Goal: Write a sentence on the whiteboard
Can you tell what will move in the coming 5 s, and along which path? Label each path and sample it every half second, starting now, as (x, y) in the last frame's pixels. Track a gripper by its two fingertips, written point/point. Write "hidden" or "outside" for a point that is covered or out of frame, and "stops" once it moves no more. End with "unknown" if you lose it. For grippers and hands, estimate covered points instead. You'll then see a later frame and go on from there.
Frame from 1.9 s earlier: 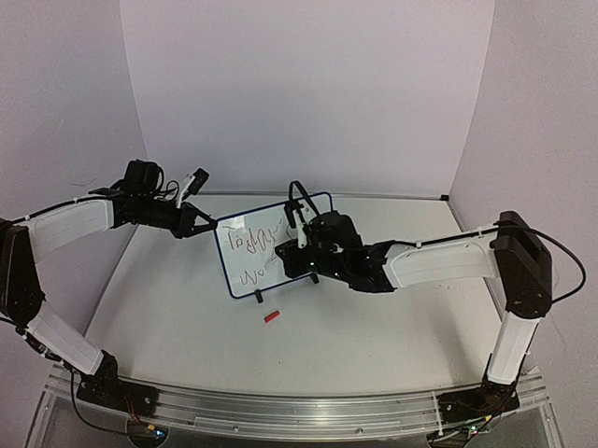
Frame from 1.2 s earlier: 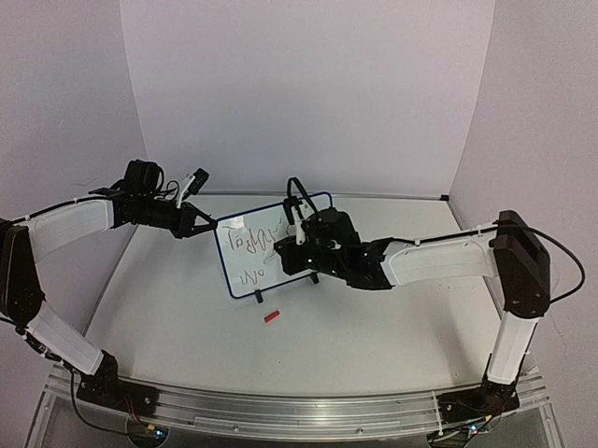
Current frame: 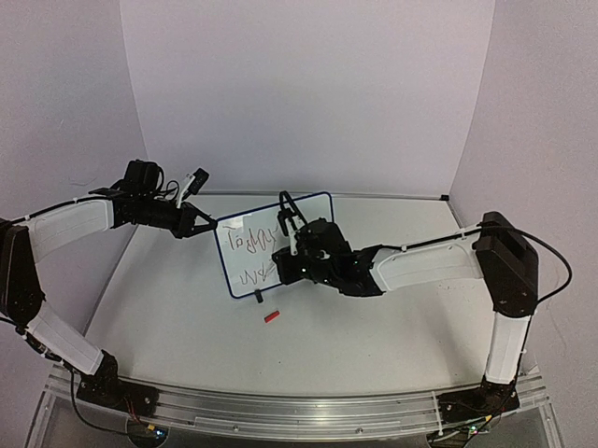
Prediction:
white marker with red end: (271, 268) (275, 256) (277, 261) (280, 265) (286, 259) (293, 254) (290, 258) (289, 265) (291, 262) (290, 250) (290, 256)
right gripper: (275, 263)/(278, 261) (278, 253)/(282, 251) (280, 258)/(284, 256) (283, 261)/(287, 259) (290, 256)/(294, 254) (297, 251)/(301, 249) (293, 254)/(297, 252) (292, 262)/(296, 260) (294, 258)/(298, 256) (293, 247)/(297, 246) (293, 252)/(296, 250)

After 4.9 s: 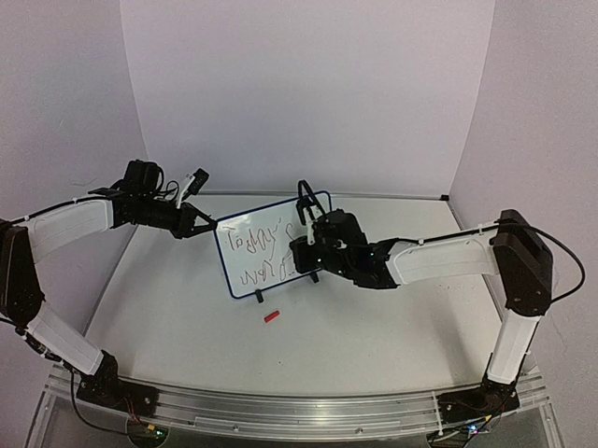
white marker with red end: (290, 254) (291, 263) (298, 268) (301, 260) (297, 259) (297, 259) (297, 259) (296, 257) (295, 255) (295, 260) (294, 267)
right gripper: (292, 250)/(296, 248) (294, 259)/(298, 257) (301, 265)/(305, 263) (303, 256)/(307, 254) (299, 255)/(303, 254) (299, 256)/(303, 255) (299, 256)/(303, 254) (298, 254)/(302, 252) (297, 252)/(301, 251) (297, 257)/(301, 255) (296, 264)/(300, 262)

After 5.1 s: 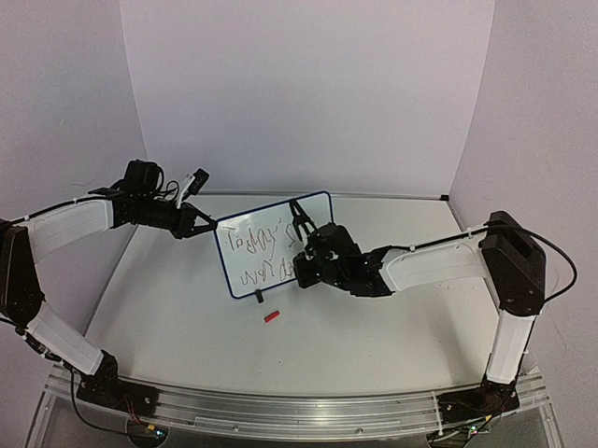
white marker with red end: (294, 268) (301, 258) (306, 253) (302, 259) (300, 264) (301, 261) (303, 254) (304, 254) (305, 255) (308, 250) (312, 243)
right gripper: (296, 265)/(300, 263) (303, 255)/(307, 254) (307, 250)/(311, 248) (303, 257)/(307, 255) (301, 261)/(305, 259) (302, 258)/(306, 256) (304, 251)/(308, 249) (305, 251)/(309, 249) (305, 252)/(309, 250) (309, 247)/(313, 245) (313, 241)/(317, 239)

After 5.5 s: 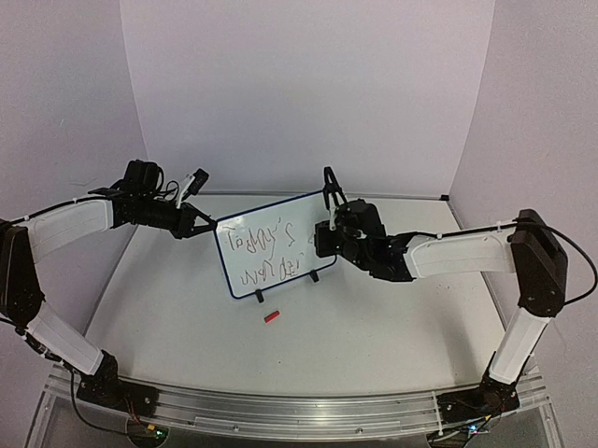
white marker with red end: (316, 237) (311, 250) (309, 262) (314, 256) (310, 255) (312, 255) (316, 253) (315, 250) (314, 251) stops
right gripper: (318, 235)/(321, 233) (313, 248)/(317, 246) (311, 259)/(315, 257) (315, 254)/(319, 252) (312, 252)/(315, 250) (314, 253)/(318, 251) (318, 250)/(321, 248) (317, 247)/(320, 245) (316, 248)/(320, 247) stops

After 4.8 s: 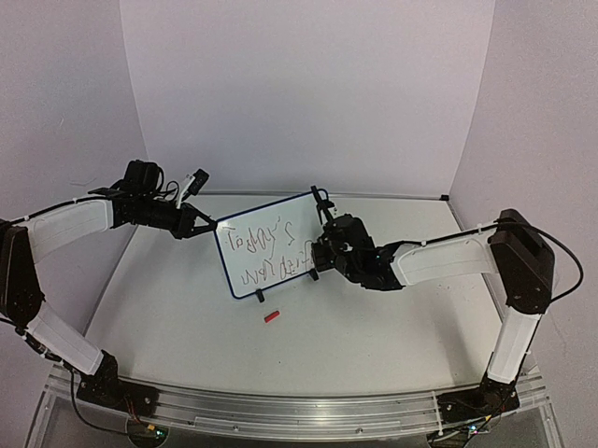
white marker with red end: (313, 253) (313, 257) (324, 240) (326, 231) (324, 236) (321, 245) (321, 252) (336, 235) (358, 218) (375, 229) (381, 241)
left gripper: (217, 227)/(217, 222) (217, 227)/(217, 222) (217, 227)/(217, 222) (217, 227)/(217, 222) (217, 227)/(217, 222) (217, 227)/(217, 222) (217, 227)/(217, 222) (217, 227)/(217, 223) (217, 229)/(217, 224) (212, 228)/(212, 222) (202, 233)/(202, 227)
right gripper: (315, 250)/(319, 248) (314, 254)/(318, 253) (326, 238)/(330, 236) (328, 229)/(332, 227) (326, 234)/(329, 232) (322, 242)/(326, 241) (322, 249)/(326, 247) (338, 233)/(342, 231) (362, 217)/(366, 214) (380, 225)/(384, 222) (388, 233)/(390, 229)

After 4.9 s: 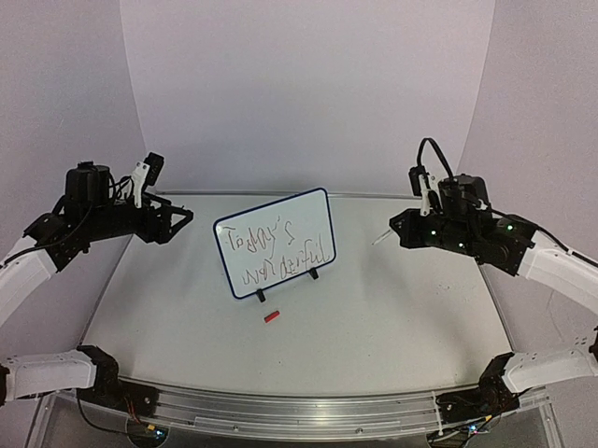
white marker with red end: (384, 235) (363, 262) (338, 275) (330, 270) (326, 274) (319, 272) (321, 268) (324, 259) (339, 257) (369, 256) (377, 259)
left gripper: (192, 217)/(192, 212) (256, 275)/(256, 269) (319, 292)/(318, 285) (329, 291)/(325, 281) (329, 285)/(328, 281) (327, 278)/(326, 273) (327, 277)/(326, 273) (326, 274)/(325, 268) (320, 284)/(317, 277) (277, 315)/(274, 303) (275, 320)/(271, 310)
right gripper: (391, 229)/(393, 225) (368, 252)/(368, 247) (338, 266)/(337, 261) (326, 264)/(324, 259) (326, 259)/(324, 253) (330, 251)/(329, 245) (320, 252)/(320, 246) (322, 253)/(322, 249) (336, 254)/(336, 250) (366, 254)/(367, 250) (374, 256)/(374, 253)

